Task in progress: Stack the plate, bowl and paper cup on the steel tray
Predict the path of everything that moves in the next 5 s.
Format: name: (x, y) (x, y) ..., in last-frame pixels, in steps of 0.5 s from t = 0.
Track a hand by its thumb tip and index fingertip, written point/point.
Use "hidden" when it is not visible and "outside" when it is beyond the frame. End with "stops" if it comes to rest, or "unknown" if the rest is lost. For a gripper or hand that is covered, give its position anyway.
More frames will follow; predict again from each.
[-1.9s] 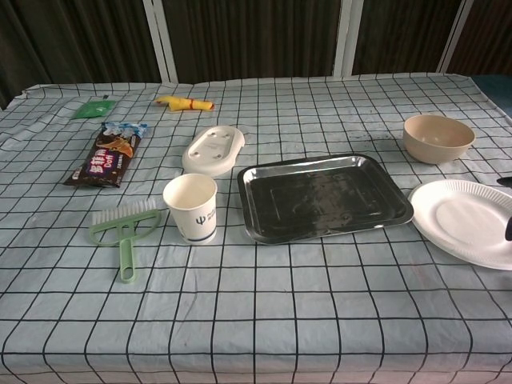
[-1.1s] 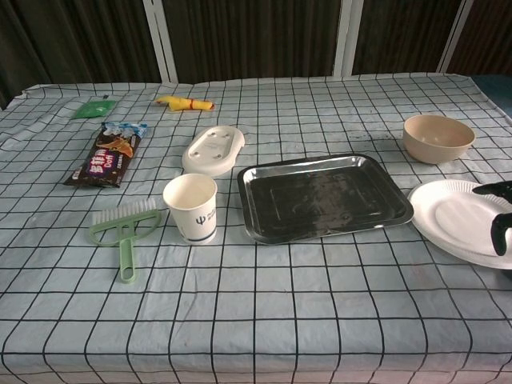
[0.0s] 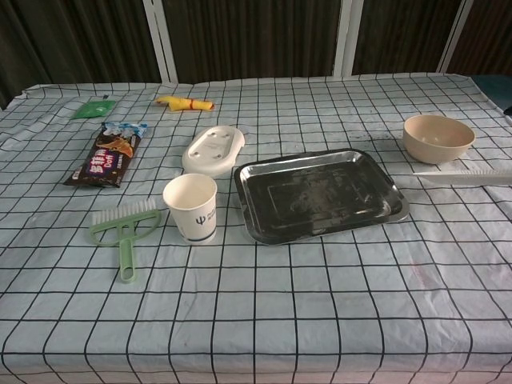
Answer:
white paper plate: (478, 176) (438, 129) (350, 152) (309, 180) (313, 180) (317, 181) (315, 182) stops
right robot hand: outside (466, 130)/(468, 121) (369, 161)/(368, 152) (326, 198)/(322, 189) (338, 202)/(325, 183) (352, 201)/(310, 160) (361, 197)/(297, 149) (374, 197)/(302, 146) (416, 170)/(361, 112) (465, 158)/(436, 112) (467, 160)/(452, 132)

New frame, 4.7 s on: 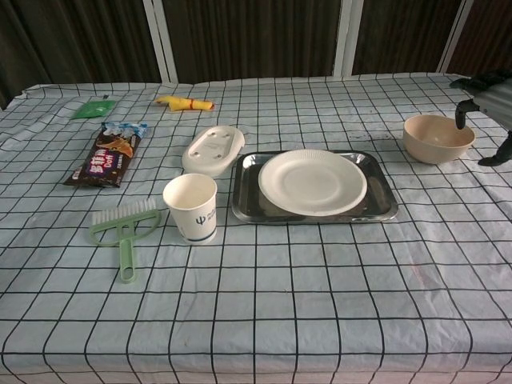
beige bowl: (438, 139) (434, 140) (417, 121) (357, 103) (306, 152) (306, 161) (312, 162) stops
right robot hand: (481, 162)/(461, 126) (458, 158)/(446, 135) (431, 139)/(425, 124) (378, 124)/(371, 108) (328, 173)/(322, 160) (328, 183)/(321, 170) (338, 189)/(316, 160) (367, 175)/(335, 123) outside outside outside
left robot hand: outside outside outside outside outside outside outside outside (47, 222)/(82, 170) (121, 227)/(149, 180) (170, 229)/(189, 199)

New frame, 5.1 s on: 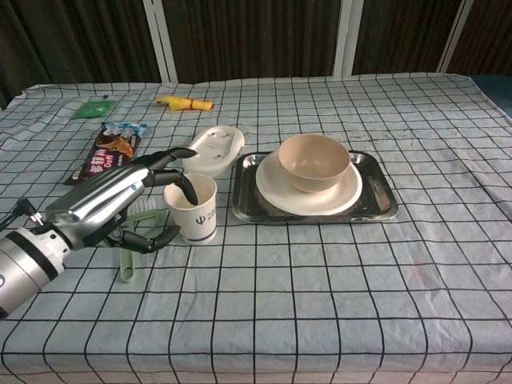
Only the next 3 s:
white paper cup: (192, 208) (197, 207) (222, 185) (258, 114) (299, 132) (313, 153) (317, 154)
left robot hand: (178, 229)/(195, 202) (184, 219)/(191, 204) (202, 188)/(210, 173) (239, 115)/(245, 97) (282, 133)/(288, 116) (288, 155)/(297, 129) (279, 149)/(289, 84)

